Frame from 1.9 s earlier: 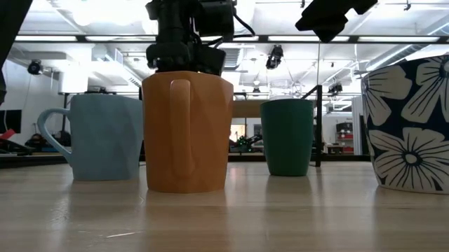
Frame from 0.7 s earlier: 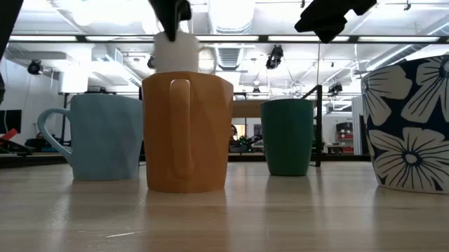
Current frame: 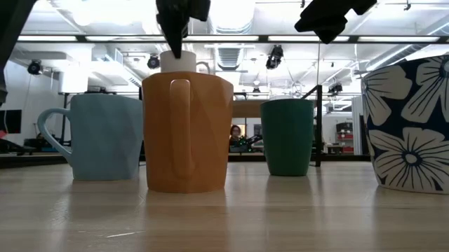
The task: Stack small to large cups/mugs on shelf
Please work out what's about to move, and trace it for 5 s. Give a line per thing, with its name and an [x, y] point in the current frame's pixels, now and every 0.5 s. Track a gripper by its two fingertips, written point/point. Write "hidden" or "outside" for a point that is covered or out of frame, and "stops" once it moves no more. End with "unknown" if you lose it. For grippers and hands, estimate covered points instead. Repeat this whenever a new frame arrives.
small white mug: [182, 71] [184, 74] [186, 76] [187, 77] [187, 73] [187, 70] [186, 63] [172, 65] [169, 73] [169, 78] [170, 80]
robot's left gripper: [176, 57]/[176, 57] [174, 59]/[174, 59] [179, 70]/[179, 70] [181, 68]/[181, 68] [183, 64]/[183, 64] [181, 67]/[181, 67] [182, 44]/[182, 44] [161, 52]/[161, 52] [160, 60]/[160, 60] [159, 66]/[159, 66] [159, 66]/[159, 66]
robot's right gripper: [302, 20]/[298, 28] [302, 19]/[297, 27] [302, 21]/[297, 29] [304, 7]/[298, 17] outside/[309, 9] [322, 11]/[313, 21] [321, 10]/[313, 21] [323, 14]/[314, 24] [319, 16]/[311, 26] [321, 21]/[313, 30] [320, 19]/[312, 29]

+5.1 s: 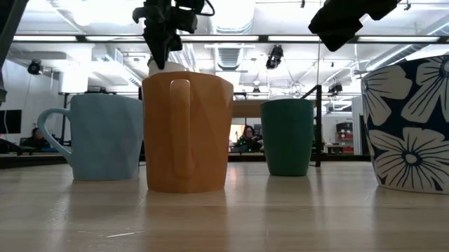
robot's left gripper: [160, 68]/[160, 68] [165, 68]/[165, 68] [165, 67]/[165, 67] [166, 66]/[166, 66] [165, 67]/[165, 67] [166, 69]/[164, 67] [170, 70]/[168, 69] [169, 70]/[167, 69] [172, 71]/[170, 70] [174, 73]/[173, 73] [178, 74]/[177, 74]

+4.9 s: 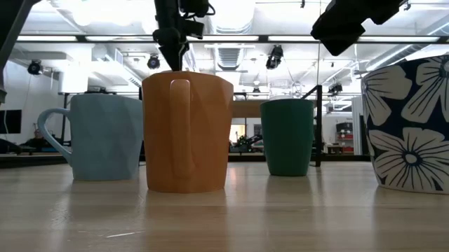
robot's left gripper: [178, 74]/[176, 74] [179, 76]/[178, 76] [183, 76]/[182, 76] [183, 76]/[182, 76] [181, 76]/[180, 76] [178, 74]/[178, 74] [170, 55]/[169, 54] [151, 24]/[147, 19] [34, 51]/[33, 50] [63, 21]/[63, 21] [96, 31]/[96, 31]
robot's right gripper: [322, 26]/[315, 35] [322, 26]/[315, 35] [322, 26]/[315, 35] [322, 26]/[315, 35] [322, 26]/[315, 35] [322, 26]/[315, 35] [318, 29]/[311, 37] [288, 44]/[289, 49] outside outside outside

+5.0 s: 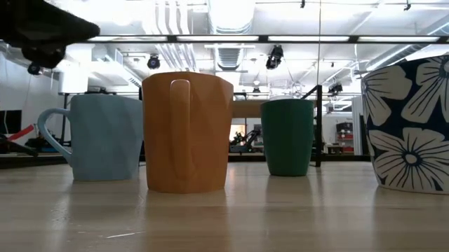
robot's left gripper: [96, 31]/[96, 31] outside [50, 3]/[50, 3] [48, 3]/[48, 3] [47, 6]/[47, 6] [46, 9]/[46, 9] [46, 10]/[46, 10] [45, 10]/[45, 10] [40, 4]/[40, 4] stops
robot's right gripper: outside outside outside outside/[199, 26] [157, 17]/[202, 54] [172, 68]/[211, 94] [165, 82]/[204, 103] [183, 101]/[213, 114] [213, 106]/[229, 111] [224, 104]/[236, 108] [227, 106]/[234, 108]

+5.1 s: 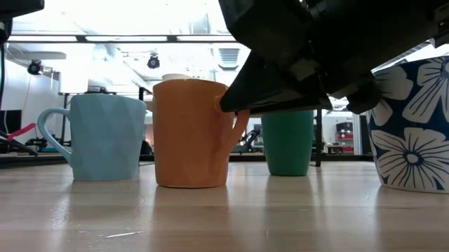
orange mug: [196, 132] [196, 132] [206, 133] [206, 132] [206, 132] [201, 127] [199, 101] [221, 23] [234, 39] [230, 62] [222, 64]
robot's left gripper: [40, 4]/[40, 4] [40, 4]/[40, 4] [40, 4]/[40, 4] [40, 3]/[40, 3] [40, 3]/[40, 3] [40, 3]/[40, 3] [40, 3]/[40, 3] [41, 5]/[41, 5] [41, 7]/[41, 7] [42, 7]/[42, 7] [52, 10]/[52, 10]
robot's right gripper: [227, 106]/[233, 108] [227, 107]/[233, 109] [241, 109]/[246, 110] [241, 105]/[246, 106] [246, 110]/[250, 111] [233, 97]/[237, 98] [230, 69]/[234, 69] outside [247, 16]/[250, 17] [241, 43]/[243, 43] [232, 45]/[234, 46]

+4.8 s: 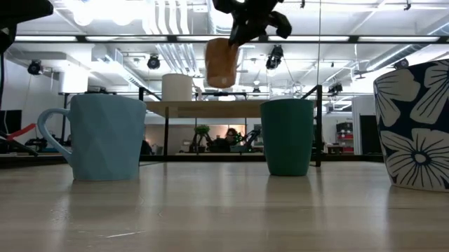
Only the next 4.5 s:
orange mug: [222, 63] [223, 65] [229, 74] [231, 78] [233, 81] [234, 85] [234, 88] stops
robot's left gripper: [50, 9]/[50, 9] [52, 8]/[52, 8] [56, 3]/[56, 3] [66, 8]/[66, 8] [71, 11]/[71, 11] stops
robot's right gripper: [232, 43]/[234, 44] [233, 46]/[235, 47] [237, 55]/[239, 56] [239, 60]/[242, 60] [242, 64]/[244, 64] [241, 71]/[243, 72] [241, 75]/[243, 75] [240, 75]/[243, 76] [236, 74]/[245, 77] [238, 67]/[246, 69]

